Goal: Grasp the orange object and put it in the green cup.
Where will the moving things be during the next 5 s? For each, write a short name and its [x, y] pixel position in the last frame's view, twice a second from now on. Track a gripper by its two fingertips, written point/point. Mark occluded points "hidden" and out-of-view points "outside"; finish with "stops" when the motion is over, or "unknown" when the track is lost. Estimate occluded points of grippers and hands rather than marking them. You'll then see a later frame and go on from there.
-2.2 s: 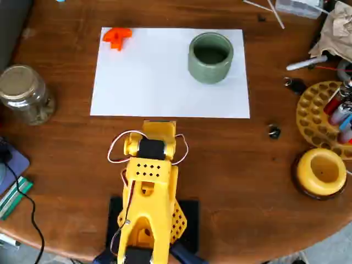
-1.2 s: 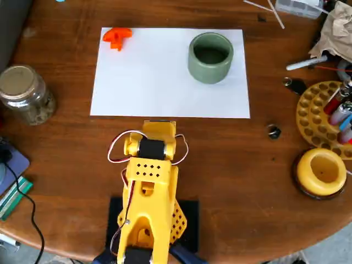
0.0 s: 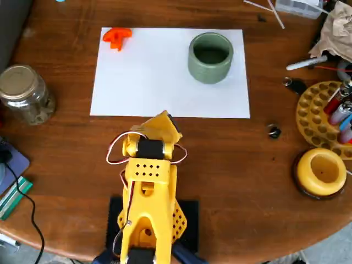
orange T-shaped plastic piece: [117, 37] [117, 37] [117, 37] [117, 37] [117, 37] [117, 37] [117, 37] [117, 36] [120, 34] [144, 22] [172, 17]
gripper: [158, 122]/[158, 122] [139, 102]/[139, 102] [133, 90]/[133, 90] [121, 66]/[121, 66] [115, 47]/[120, 47] [108, 41]/[121, 40] [107, 45]/[120, 44] [107, 44]/[117, 44] [110, 44]/[116, 43] [126, 33]/[132, 33] [163, 22]/[169, 23]

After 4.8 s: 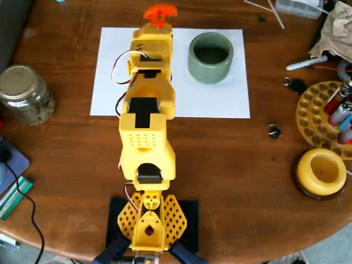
orange T-shaped plastic piece: [160, 14] [194, 23] [210, 35] [211, 44] [209, 55] [208, 59] stops
gripper: [153, 23]/[159, 23] [185, 29]/[191, 30] [204, 42]/[210, 44] [204, 46]/[210, 48] [200, 45]/[218, 49] [197, 45]/[199, 46] [174, 58]/[174, 58] [166, 113]/[166, 113] [160, 135]/[160, 135] stops

